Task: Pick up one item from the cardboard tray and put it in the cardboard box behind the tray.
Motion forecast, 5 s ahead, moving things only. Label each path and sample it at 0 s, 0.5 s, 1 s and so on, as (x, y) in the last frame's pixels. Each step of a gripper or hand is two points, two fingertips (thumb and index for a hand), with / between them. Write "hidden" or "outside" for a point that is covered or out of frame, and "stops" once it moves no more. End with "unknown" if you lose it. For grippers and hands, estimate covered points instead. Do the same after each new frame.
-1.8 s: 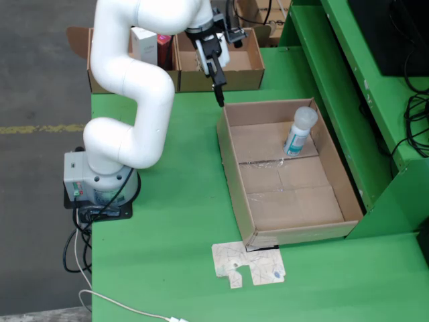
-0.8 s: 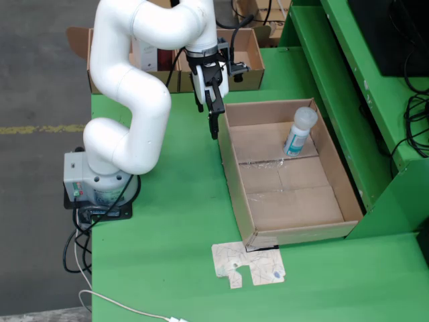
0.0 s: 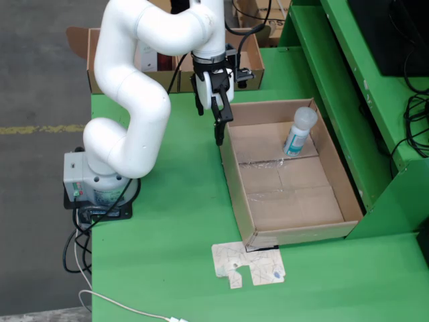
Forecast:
black cable: (165, 98) (173, 103) (174, 105) (174, 109) stops
black two-finger gripper: (219, 145)/(201, 115) (231, 152)/(207, 119) (235, 155)/(205, 122) (231, 160)/(204, 124) (229, 161)/(203, 123) stops

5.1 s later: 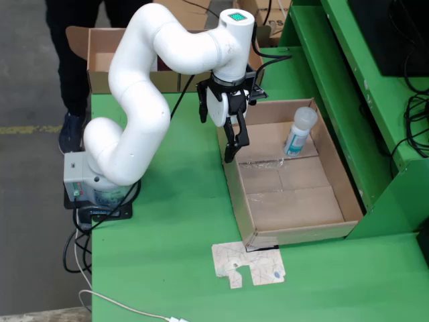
black cable: (175, 109) (175, 109) (173, 126) (186, 132) (201, 134) (216, 134) (224, 134) (228, 135) (229, 138) (228, 142) (221, 145)
hand of person in purple shirt on the right: outside (163, 154)/(172, 151) (184, 114)/(176, 114) (202, 112)/(196, 113) (227, 108)/(222, 108) (258, 96)/(251, 94) (277, 93)/(270, 88) (282, 97)/(276, 88) (282, 105)/(276, 98) (282, 115)/(276, 109) outside
hand of person in purple shirt on the left: outside (20, 314)/(43, 319) (50, 262)/(72, 261) outside outside outside outside outside outside outside outside

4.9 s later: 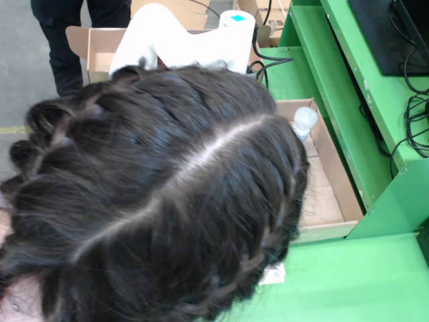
black cable: (221, 144) (218, 150) (215, 156) (208, 155) (199, 151) (199, 163) (205, 184) (201, 172) (189, 138) (177, 121) (175, 129)
hand of person in purple shirt on the right: outside outside (255, 135)/(264, 127) (203, 172)/(210, 166) (138, 219)/(142, 216) (157, 214)/(161, 212) (232, 174)/(237, 174) (242, 146)/(247, 145) (209, 125)/(213, 124) (177, 129)/(181, 127) (137, 192)/(143, 189)
hand of person in purple shirt on the left: outside outside outside outside (54, 321)/(87, 321) (52, 315)/(82, 318) (48, 306)/(73, 313) outside outside (59, 292)/(81, 296) (50, 309)/(77, 311)

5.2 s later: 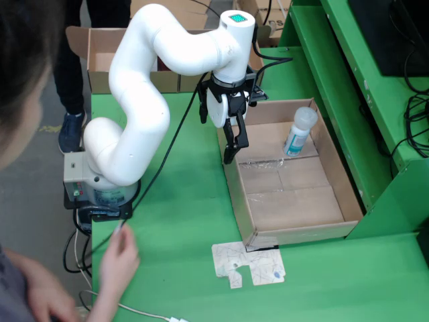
black cable: (176, 135) (175, 135) (174, 134) (174, 134) (158, 110) (153, 101) (153, 98) (152, 95) (156, 101) (165, 108) (166, 109)
hand of person in dark clothes: outside outside outside (139, 50)/(134, 66) (167, 75)/(171, 86) (180, 68)/(182, 77) (187, 51)/(184, 61) (194, 35)/(187, 45) (202, 30)/(186, 34) outside (138, 74)/(133, 92)

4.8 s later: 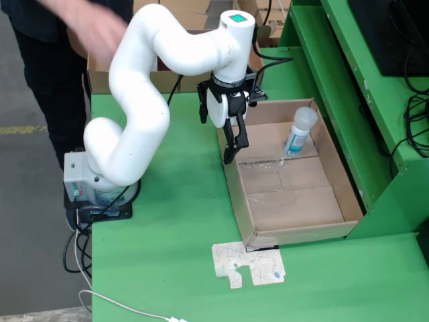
black cable: (166, 109) (165, 107) (162, 103) (163, 103) (163, 104) (163, 107) (164, 109) (167, 118) (174, 134) (181, 144) (188, 153)
hand of person in dark clothes: (133, 44)/(126, 64) (150, 101)/(146, 119) (173, 91)/(173, 110) (171, 96)/(176, 111) (161, 98)/(168, 110) (119, 92)/(118, 103) (84, 145)/(86, 158) (67, 231)/(80, 243) (65, 228)/(75, 233) (66, 215)/(74, 221) (66, 203)/(74, 208)

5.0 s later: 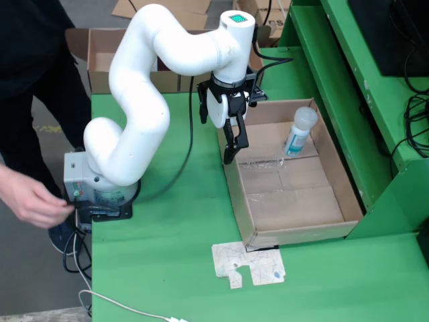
black cable: (188, 153) (188, 153) (192, 158) (196, 164) (190, 159) (196, 161) (182, 155) (175, 146) (197, 168) (203, 179) (193, 174)
hand of person in dark clothes: (66, 203)/(74, 208) (68, 192)/(75, 197) (79, 194)/(84, 200) (93, 207)/(98, 212) (83, 205)/(89, 210) (74, 184)/(80, 191) (67, 145)/(74, 152) (64, 126)/(71, 133) (89, 171)/(94, 177) (109, 198)/(113, 207) (105, 213)/(111, 221)

